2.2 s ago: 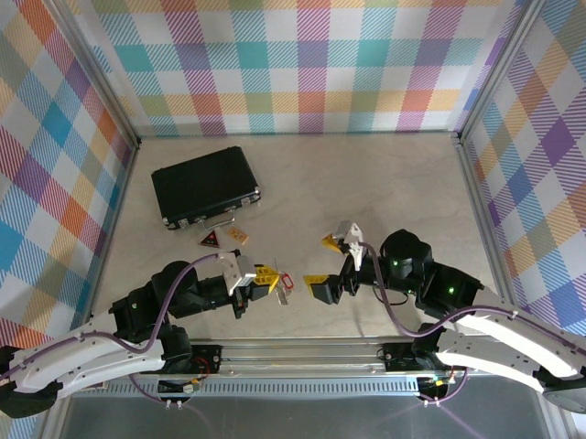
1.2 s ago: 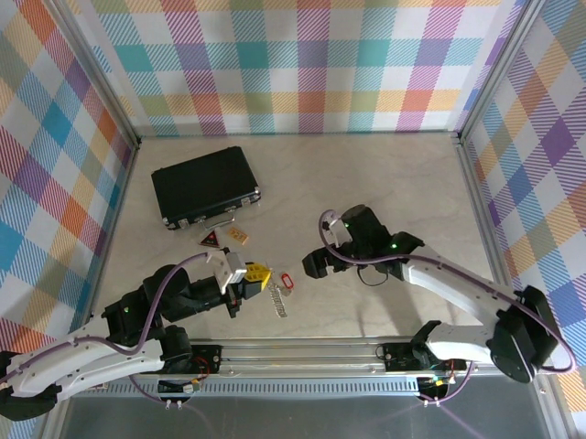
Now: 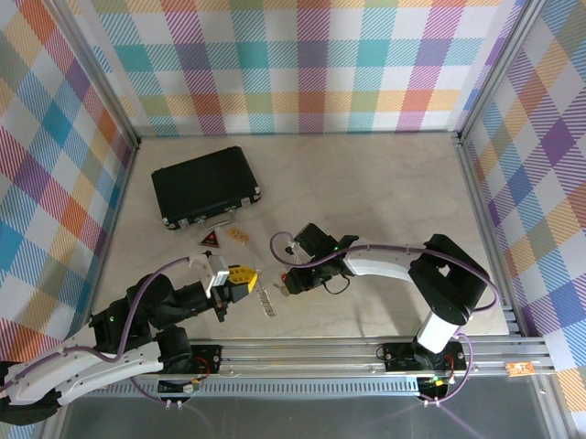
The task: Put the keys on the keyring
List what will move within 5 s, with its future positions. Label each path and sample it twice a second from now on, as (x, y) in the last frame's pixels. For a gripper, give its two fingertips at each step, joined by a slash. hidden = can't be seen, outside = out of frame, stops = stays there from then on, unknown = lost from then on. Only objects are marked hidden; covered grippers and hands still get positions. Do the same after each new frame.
key with red tag: (286, 284) (286, 285) (286, 287) (292, 289) (302, 293) (308, 295) stops
metal keyring with chain: (263, 292) (262, 290) (261, 289) (262, 288) (265, 290) (271, 293) (276, 295) stops
robot's left gripper: (257, 274)/(257, 274) (257, 275)/(258, 275) (257, 274)/(257, 275) (257, 274)/(258, 275) (264, 276)/(264, 277) (267, 278)/(267, 278) (271, 279)/(271, 280) (273, 280)/(273, 280) (277, 279)/(277, 279) stops
robot's right gripper: (289, 288)/(299, 284) (290, 289)/(295, 287) (290, 289)/(293, 288) (297, 288)/(297, 288) (316, 289)/(316, 289) (315, 296)/(324, 292) (315, 298)/(324, 295) (314, 299)/(320, 297) stops

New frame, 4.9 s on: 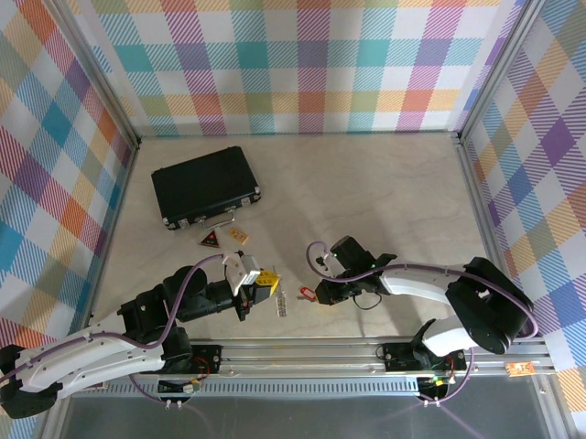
metal keyring with chain: (279, 294) (281, 294) (282, 292) (287, 300) (287, 301) (289, 299) (292, 301) stops
robot's left gripper: (278, 279)/(278, 279) (278, 278)/(279, 278) (278, 278)/(278, 278) (283, 288)/(283, 289) (286, 290)/(286, 291) (289, 288)/(289, 288) (289, 286)/(289, 286) stops
robot's right gripper: (317, 298)/(319, 298) (317, 300)/(319, 299) (313, 297)/(313, 297) (313, 287)/(313, 287) (311, 288)/(311, 288) (307, 285)/(307, 285) stops

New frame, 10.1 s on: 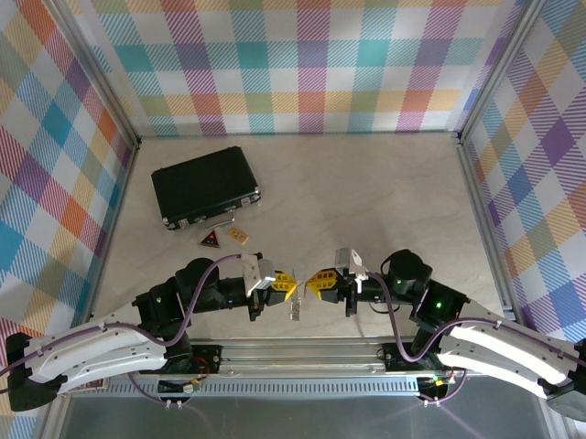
robot's right gripper: (309, 284)/(309, 284) (309, 285)/(309, 285) (308, 285)/(308, 285) (307, 285)/(307, 285) (306, 286)/(306, 286) (307, 287)/(307, 287) (308, 289)/(308, 289) (308, 291)/(308, 291) (308, 293)/(308, 293) (305, 297)/(305, 297) (312, 293)/(312, 282)

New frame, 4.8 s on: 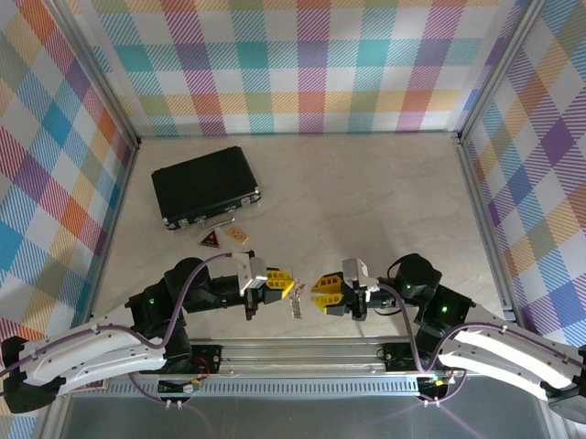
key with red tag: (299, 290) (295, 296) (296, 298) (295, 298) (296, 298) (297, 298) (301, 300) (304, 305) stops
metal keyring with chain: (295, 295) (296, 300) (292, 303) (292, 302) (294, 300) (296, 298) (297, 300) (298, 303) (299, 305) stops
robot's left gripper: (293, 281)/(293, 282) (292, 286)/(292, 287) (292, 288)/(292, 289) (293, 288)/(293, 289) (293, 288)/(293, 289) (291, 273)/(295, 285) (292, 279)/(295, 289) (296, 284)/(298, 295) stops
robot's right gripper: (312, 300)/(312, 292) (303, 291)/(303, 278) (299, 291)/(299, 280) (296, 290)/(296, 285) (297, 289)/(297, 289) (300, 285)/(300, 285) (303, 292)/(303, 292) (305, 297)/(305, 297) stops

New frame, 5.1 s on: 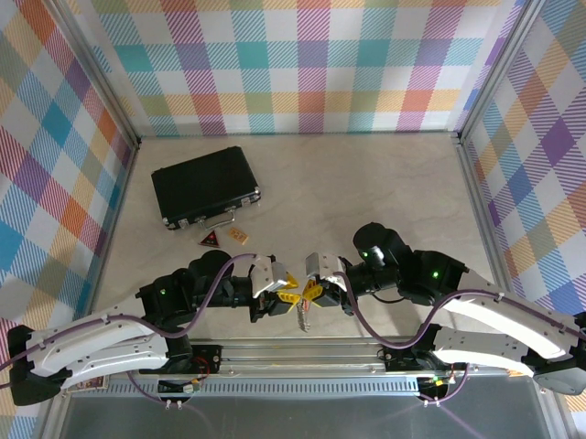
robot's left gripper: (298, 286)/(300, 298) (301, 297)/(302, 298) (294, 292)/(294, 293) (294, 293)/(294, 293) (295, 290)/(295, 291) (295, 291)/(295, 292) (289, 278)/(293, 291) (294, 283)/(296, 293) (296, 287)/(298, 294) (297, 288)/(298, 293) (298, 292)/(298, 293)
robot's right gripper: (305, 296)/(305, 296) (304, 295)/(304, 295) (305, 303)/(304, 286) (299, 299)/(298, 284) (298, 295)/(298, 289) (299, 292)/(299, 292) (303, 291)/(303, 291) (303, 295)/(303, 295) stops

